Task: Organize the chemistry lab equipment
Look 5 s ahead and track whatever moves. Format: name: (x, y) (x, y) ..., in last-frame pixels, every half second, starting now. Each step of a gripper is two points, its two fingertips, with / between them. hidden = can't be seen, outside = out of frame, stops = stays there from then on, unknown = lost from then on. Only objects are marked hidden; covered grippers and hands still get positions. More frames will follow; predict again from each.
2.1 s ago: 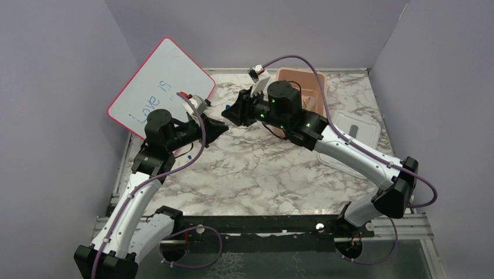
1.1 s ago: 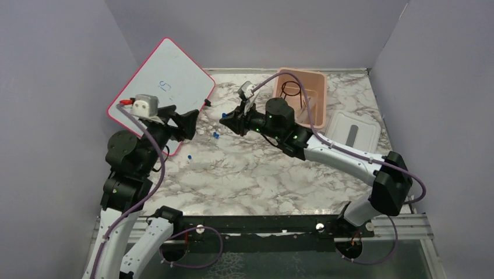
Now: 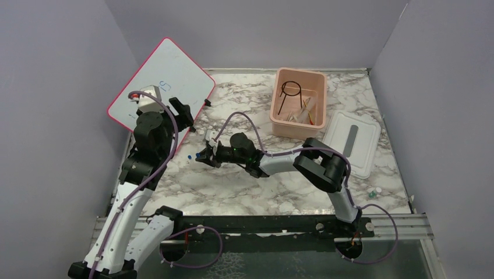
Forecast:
robot's right gripper: (195, 159)/(196, 157) (193, 157)/(193, 155) (192, 157)/(192, 155) (190, 158)/(191, 155) (190, 159)/(191, 156) (191, 159)/(191, 156) (192, 165)/(194, 158) (194, 156)/(201, 144) (209, 131)/(219, 129) (214, 138)/(223, 136) (217, 138)/(221, 137)

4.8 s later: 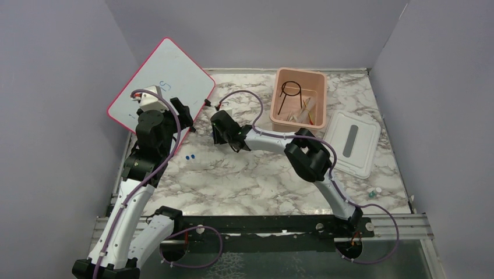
blue-capped test tube: hidden hidden hidden hidden (235, 119) (234, 119) (233, 119) (231, 122) (231, 122) (230, 124) (215, 141)
robot's left gripper: (166, 112)/(186, 107) (166, 113)/(186, 107) (172, 114)/(192, 110) (212, 122)/(227, 125) (234, 129)/(240, 132) (242, 131)/(242, 131) (237, 127)/(238, 128) (235, 130)/(236, 132) (233, 129)/(234, 131) (213, 119)/(228, 132) (176, 108)/(197, 109)
robot's right gripper: (214, 137)/(221, 136) (217, 138)/(221, 137) (225, 140)/(227, 139) (230, 115)/(232, 114) (233, 111)/(235, 110) (233, 113)/(237, 111) (236, 108)/(246, 102) (229, 115)/(236, 111) (228, 113)/(230, 112) (227, 117)/(229, 115) (210, 139)/(211, 137)

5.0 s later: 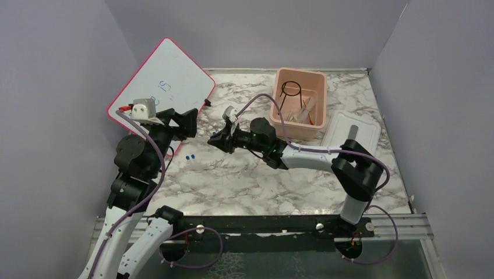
blue-capped test tube: (214, 142) (201, 157) stops
robot's left gripper: (175, 108)/(196, 108) (173, 114)/(194, 110) (170, 114)/(191, 110) (170, 116)/(191, 111) (170, 116)/(191, 111) (169, 116)/(190, 111) (169, 116)/(190, 111) (169, 116)/(190, 112) (168, 116)/(190, 112) (168, 117)/(190, 112) (178, 123)/(199, 120)
robot's right gripper: (208, 141)/(209, 139) (196, 155)/(196, 153) (194, 154)/(195, 152) (194, 155)/(195, 153) (194, 157)/(196, 152) (193, 159)/(197, 148) (200, 127)/(210, 122) (211, 134)/(220, 132) (210, 134)/(215, 132) (218, 141)/(222, 139) (226, 148)/(230, 146)

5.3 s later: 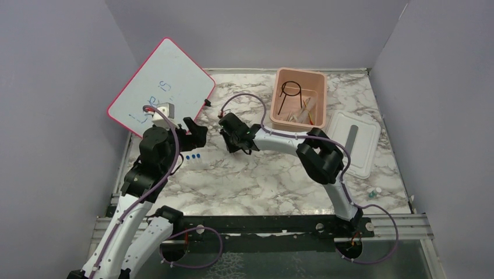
blue-capped test tube: hidden (239, 126) (242, 126) (242, 127) (238, 126) (234, 127) (234, 127) (223, 140) (210, 153) (205, 156) (204, 156)
robot's left gripper: (187, 129)/(206, 127) (215, 136)/(229, 136) (238, 140)/(245, 142) (243, 136)/(245, 137) (237, 133)/(238, 133) (234, 135)/(234, 135) (223, 127)/(234, 136) (184, 110)/(205, 110) (180, 116)/(202, 112) (175, 116)/(197, 111) (176, 117)/(197, 112)
robot's right gripper: (229, 148)/(231, 147) (237, 131)/(239, 130) (241, 123)/(243, 123) (240, 126)/(241, 126) (235, 119)/(241, 118) (235, 117)/(240, 116) (235, 119)/(237, 118) (224, 129)/(226, 128) (208, 153)/(209, 151) (200, 151)/(201, 149) (200, 154)/(201, 152)

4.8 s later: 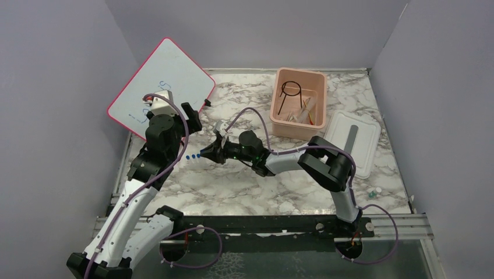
robot's left gripper: (175, 116)/(196, 111) (176, 117)/(197, 112) (177, 117)/(197, 112) (176, 117)/(197, 112) (176, 117)/(197, 112) (182, 118)/(203, 114) (204, 119)/(222, 120) (246, 137)/(258, 140) (249, 140)/(261, 143) (249, 140)/(261, 143) (254, 144)/(266, 146)
robot's right gripper: (200, 154)/(201, 152) (200, 153)/(201, 151) (200, 155)/(201, 153) (200, 159)/(202, 153) (205, 161)/(209, 149) (240, 136)/(250, 132) (317, 105)/(326, 109) (320, 121)/(327, 124) (316, 118)/(327, 123) (334, 107)/(341, 111) (326, 127)/(333, 130)

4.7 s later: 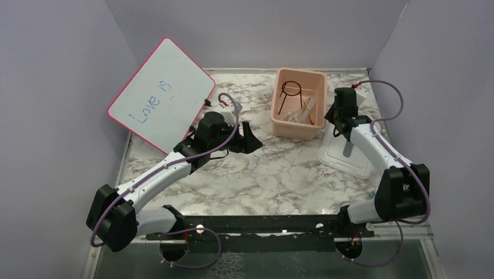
white plastic lid: (350, 143) (350, 144) (350, 144) (349, 143) (358, 122) (358, 118) (347, 114) (336, 110) (315, 91) (299, 78) (303, 89)
robot's left gripper: (250, 141)/(262, 144) (255, 144)/(267, 147) (258, 149)/(270, 151) (267, 149)/(279, 152) (279, 136)/(292, 139) (288, 131)/(302, 135) (307, 128)/(322, 131) (320, 132)/(322, 133) (298, 110)/(300, 109) (287, 105)/(289, 104) (288, 106)/(289, 105)
robot's right gripper: (332, 114)/(339, 118) (324, 130)/(331, 134) (326, 132)/(331, 134) (329, 128)/(331, 129) (340, 108)/(342, 109) (339, 104)/(341, 105) (325, 100)/(326, 101) (322, 98)/(325, 100) (324, 95)/(333, 100) (327, 106)/(338, 113) (322, 116)/(330, 120)

